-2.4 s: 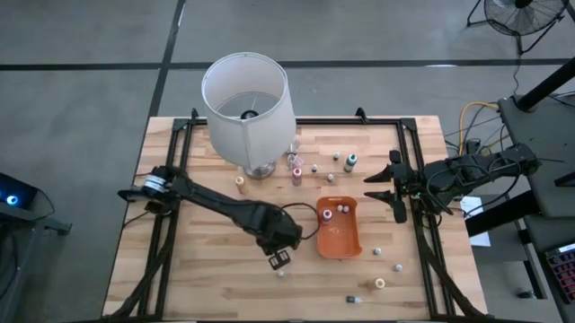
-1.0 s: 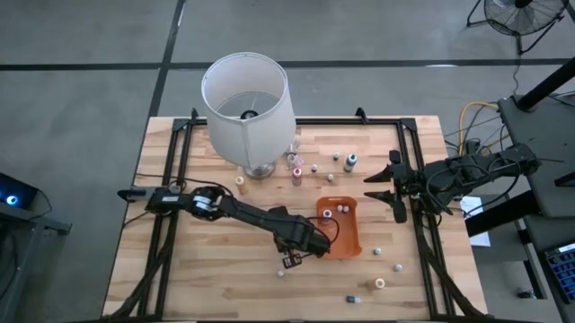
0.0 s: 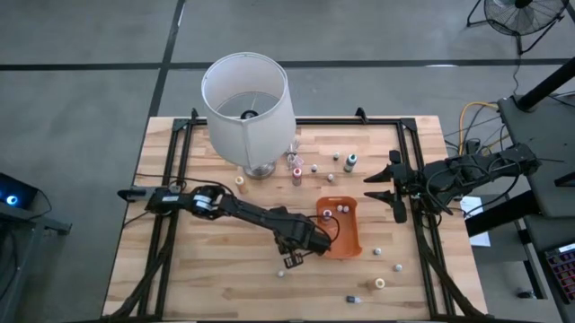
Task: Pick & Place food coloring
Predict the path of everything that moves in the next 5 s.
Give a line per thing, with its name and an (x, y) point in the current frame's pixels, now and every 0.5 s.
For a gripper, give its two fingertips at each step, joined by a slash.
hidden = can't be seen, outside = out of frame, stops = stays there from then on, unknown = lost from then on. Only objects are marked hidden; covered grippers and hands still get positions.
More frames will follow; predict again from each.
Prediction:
robot's left gripper: (280, 235)/(281, 240) (281, 230)/(284, 242) (288, 209)/(290, 222) (268, 209)/(271, 223) (238, 200)/(242, 212) (225, 199)/(231, 208) (227, 196)/(234, 204) (228, 189)/(236, 196) (231, 188)/(238, 195) (235, 188)/(242, 195) (237, 188)/(245, 195)

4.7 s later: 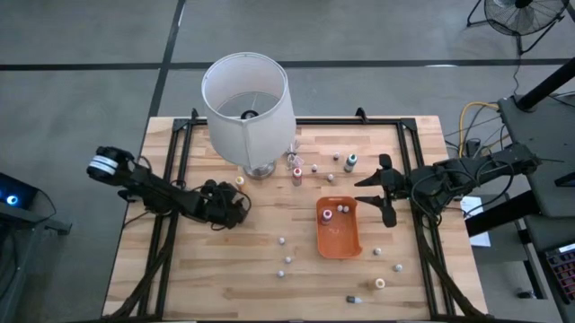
orange food coloring bottle: (241, 185) (241, 185) (241, 184) (241, 184) (242, 184) (242, 185) (245, 186) (261, 198) (279, 208) (279, 210) (279, 214)
robot's left gripper: (236, 190)/(244, 197) (237, 186)/(246, 191) (240, 184)/(248, 189) (240, 181)/(249, 186) (243, 183)/(251, 189) (244, 183)/(251, 187) (246, 184)/(250, 186) (262, 198)/(265, 202) (281, 208)/(283, 214) (282, 217)/(284, 222) (281, 223)/(283, 229)
robot's right gripper: (354, 198)/(354, 187) (354, 198)/(354, 187) (354, 198)/(354, 187) (354, 198)/(354, 187) (354, 198)/(354, 187) (354, 199)/(354, 188) (354, 199)/(354, 188) (352, 199)/(352, 188) (349, 203)/(348, 191) (332, 212)/(330, 194) (311, 218)/(310, 200)

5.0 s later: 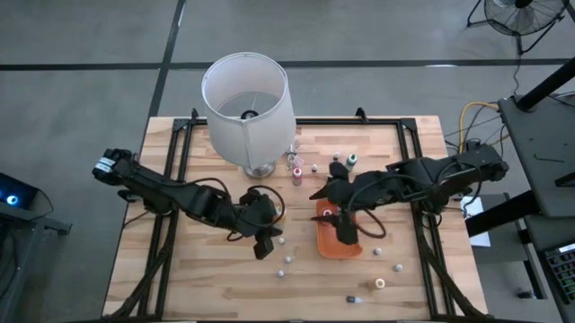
orange food coloring bottle: (279, 214) (282, 227) (284, 233) (283, 233) (283, 233) (283, 234) (283, 234) (283, 234) (294, 229) (305, 223) (320, 214)
robot's left gripper: (281, 223)/(283, 229) (282, 235)/(283, 241) (282, 240)/(283, 246) (282, 238)/(283, 245) (282, 238)/(283, 245) (282, 238)/(283, 244) (282, 238)/(283, 244) (282, 238)/(283, 245) (281, 238)/(283, 248) (272, 233)/(274, 250) (266, 232)/(269, 249)
robot's right gripper: (311, 218)/(310, 200) (295, 230)/(293, 212) (292, 234)/(291, 216) (287, 238)/(286, 221) (284, 237)/(282, 220) (282, 239)/(280, 222) (282, 237)/(281, 223) (284, 238)/(283, 229) (286, 237)/(285, 229) (301, 228)/(300, 220) (320, 214)/(320, 206)

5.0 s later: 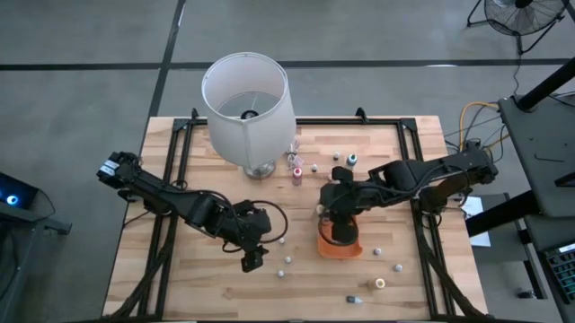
orange food coloring bottle: (320, 214) (337, 208) (342, 214) (339, 226) (334, 229) (330, 229) hidden hidden (328, 224) stops
robot's left gripper: (266, 232)/(269, 249) (265, 232)/(268, 249) (262, 232)/(266, 248) (262, 232)/(266, 248) (262, 232)/(266, 248) (262, 232)/(266, 248) (262, 232)/(266, 248) (262, 232)/(266, 248) (262, 232)/(266, 248) (263, 230)/(267, 247) (249, 221)/(252, 238)
robot's right gripper: (320, 214)/(320, 206) (335, 201)/(337, 194) (339, 222)/(340, 215) (336, 227)/(337, 221) (330, 233)/(332, 227) (327, 231)/(329, 225) (326, 226)/(328, 220) (326, 224)/(328, 217) (325, 226)/(329, 216) (331, 220)/(335, 210) (336, 216)/(340, 205)

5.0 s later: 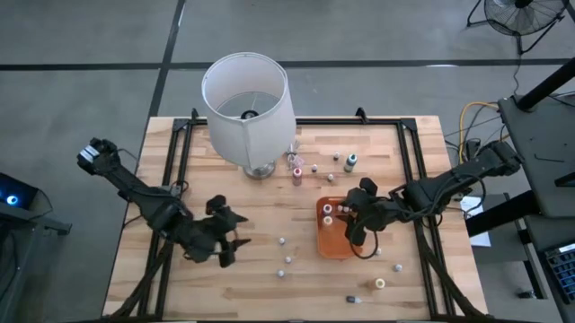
robot's left gripper: (249, 221)/(252, 238) (233, 213)/(232, 229) (223, 193)/(221, 208) (222, 190)/(220, 204) (224, 196)/(222, 210) (224, 196)/(222, 211) (223, 213)/(216, 228) stops
robot's right gripper: (336, 216)/(340, 205) (337, 216)/(340, 205) (336, 212)/(340, 202) (335, 208)/(339, 198) (335, 208)/(339, 198) (333, 209)/(338, 199) (330, 212)/(335, 202) (330, 212)/(334, 202) (330, 212)/(334, 201) (326, 224)/(326, 206) (319, 224)/(315, 204)

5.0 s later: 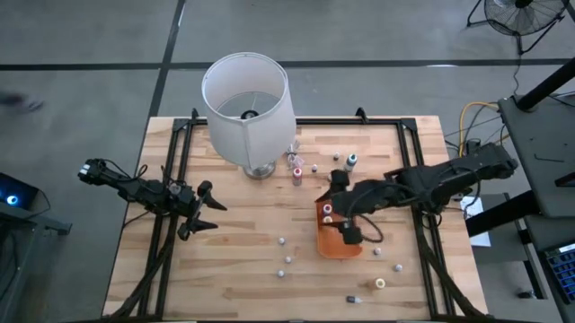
robot's right gripper: (319, 224)/(315, 204) (290, 238)/(285, 219) (283, 243)/(277, 226) (282, 246)/(277, 232) (283, 247)/(278, 234) (283, 246)/(279, 235) (282, 242)/(280, 239) (283, 237)/(282, 234) (282, 230)/(281, 226) (301, 222)/(300, 218) (335, 217)/(334, 213)

